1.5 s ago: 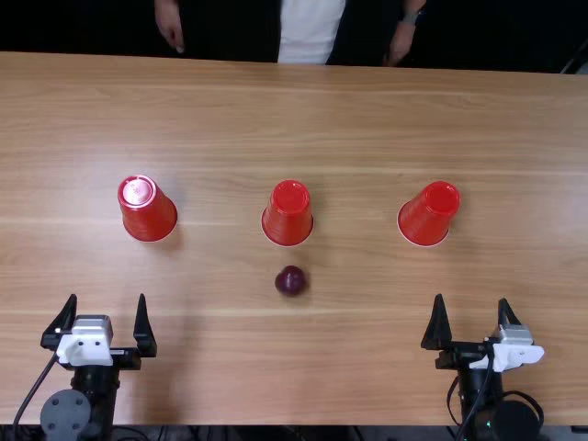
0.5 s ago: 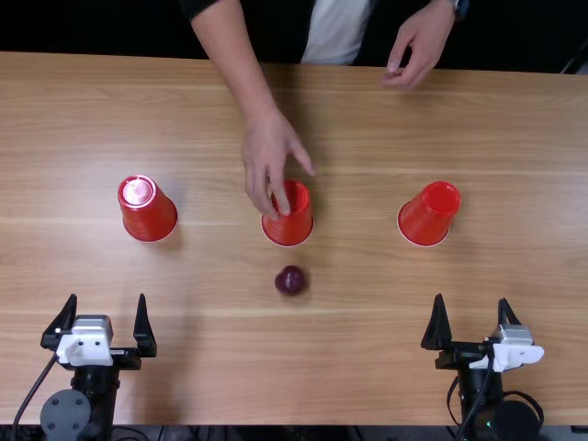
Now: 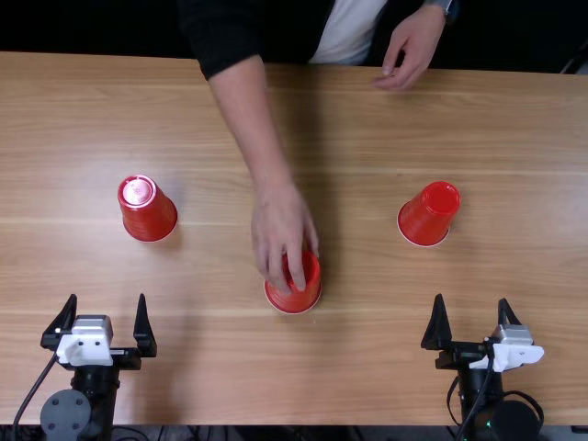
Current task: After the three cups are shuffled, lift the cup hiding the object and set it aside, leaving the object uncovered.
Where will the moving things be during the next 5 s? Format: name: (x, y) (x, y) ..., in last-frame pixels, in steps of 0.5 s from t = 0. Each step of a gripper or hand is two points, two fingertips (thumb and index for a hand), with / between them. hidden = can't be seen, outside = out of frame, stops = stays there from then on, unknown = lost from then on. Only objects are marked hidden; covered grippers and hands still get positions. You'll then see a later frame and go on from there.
red plastic cup: (147, 209) (147, 209) (147, 209) (147, 209) (147, 209) (147, 209) (147, 209) (156, 221) (168, 236) (188, 256) (336, 288)
red plastic cup: (293, 282) (292, 261) (291, 240) (292, 222) (326, 246) (402, 245) (413, 223) (408, 210) (396, 201) (378, 188) (239, 169)
red plastic cup: (428, 214) (428, 214) (428, 214) (426, 213) (389, 200) (292, 207) (292, 220) stops
hand on the left: (316, 255)/(300, 289) (308, 221)/(298, 254) (299, 187)/(295, 219) (293, 159)/(295, 189) (332, 190)/(336, 222) (411, 198)/(414, 228) (424, 174)/(429, 197) (360, 174)/(363, 200) (268, 183)/(266, 217) (189, 198)/(185, 238) (342, 242)/(347, 270)
hand on the right: (387, 73)/(376, 84) (399, 101)/(398, 120) (411, 130)/(420, 157) (420, 156)/(438, 190) (390, 147)/(394, 178) (297, 157)/(290, 182) (297, 164)/(292, 189) (322, 158)/(318, 186) (355, 147)/(354, 178) (379, 133)/(379, 166) (253, 129)/(229, 146)

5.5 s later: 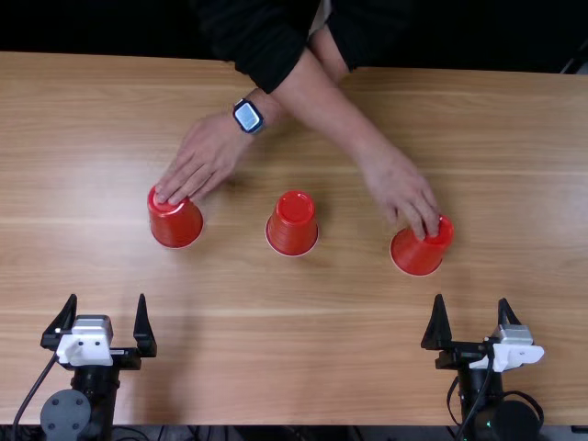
red plastic cup: (421, 245) (422, 235) (423, 225) stops
red plastic cup: (174, 216) (164, 217) (155, 219) stops
hand on the left: (435, 209)/(435, 234) (380, 140)/(383, 162) (324, 70)/(331, 90) (202, 26)/(202, 37) (225, 36)/(216, 37) (232, 40)/(225, 43) (239, 39)/(232, 41) (245, 37)/(238, 39) (243, 36)/(237, 38) (250, 42)/(243, 44) (258, 44)/(250, 46)
hand on the right: (176, 165)/(157, 191) (233, 126)/(224, 149) (290, 86)/(290, 107) (401, 48)/(403, 53) (428, 55)/(425, 60) (419, 51)/(421, 56) (430, 44)/(430, 48) (441, 37)/(438, 42) (435, 41)/(433, 46) (442, 45)/(439, 50) (449, 44)/(446, 49)
robot's left gripper: (78, 294)/(143, 295) (78, 294)/(143, 295) (78, 294)/(143, 295) (79, 294)/(143, 295) (78, 294)/(143, 295) (78, 294)/(143, 295) (78, 294)/(143, 295) (62, 291)/(132, 291) (35, 277)/(115, 277) (33, 268)/(114, 268) (44, 259)/(121, 255)
robot's right gripper: (439, 294)/(501, 297) (439, 294)/(501, 297) (439, 294)/(501, 297) (439, 294)/(501, 297) (439, 294)/(501, 297) (439, 294)/(501, 297) (439, 294)/(501, 297) (450, 292)/(516, 294) (482, 269)/(562, 271) (473, 257)/(550, 256) (463, 267)/(535, 266)

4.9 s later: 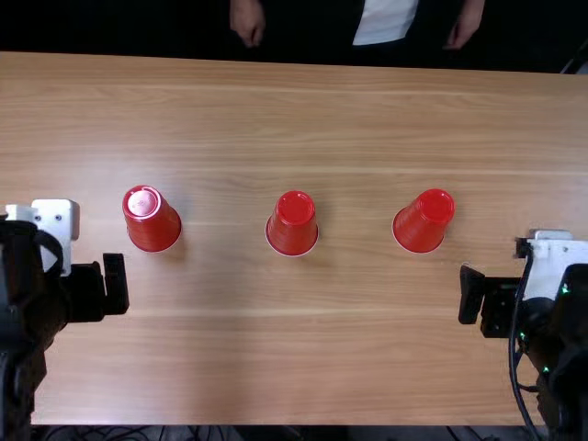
red plastic cup: (152, 220) (152, 220) (152, 220) (152, 220) (152, 220) (152, 220) (152, 220) (152, 220) (153, 220) (153, 217) (111, 200)
hand on the left: (257, 44)/(250, 46) (261, 43)/(253, 46) (264, 43)/(257, 47) (266, 45)/(259, 49) stops
robot's left gripper: (42, 261)/(120, 257) (53, 249)/(129, 247) (87, 211)/(158, 213) (100, 194)/(165, 193) (113, 192)/(175, 192) (116, 197)/(176, 198) (109, 203)/(168, 201) (113, 211)/(171, 210) (122, 212)/(163, 211) (125, 212)/(159, 211) (84, 189)/(125, 184)
robot's right gripper: (463, 267)/(535, 266) (464, 257)/(535, 256) (452, 252)/(521, 249) stops

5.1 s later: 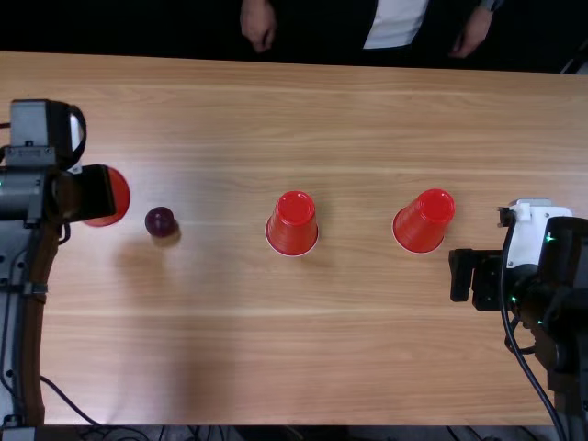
red plastic cup: (97, 195) (77, 240) (79, 253) stops
robot's left gripper: (62, 200)/(103, 192) (38, 248)/(76, 236) (50, 258)/(86, 246) (43, 260)/(93, 244) (27, 254)/(87, 234) (31, 251)/(105, 236) (48, 291)/(123, 282) (56, 341)/(126, 333) (56, 337)/(122, 325) (56, 310)/(123, 301) (82, 292)/(147, 295)
robot's right gripper: (451, 252)/(520, 249) (451, 252)/(520, 249) (451, 254)/(520, 250) (451, 254)/(519, 250) (449, 254)/(518, 250) (451, 265)/(523, 259) (449, 288)/(520, 282) (447, 329)/(517, 324) (449, 321)/(520, 318) (459, 296)/(533, 295) (439, 292)/(505, 292)

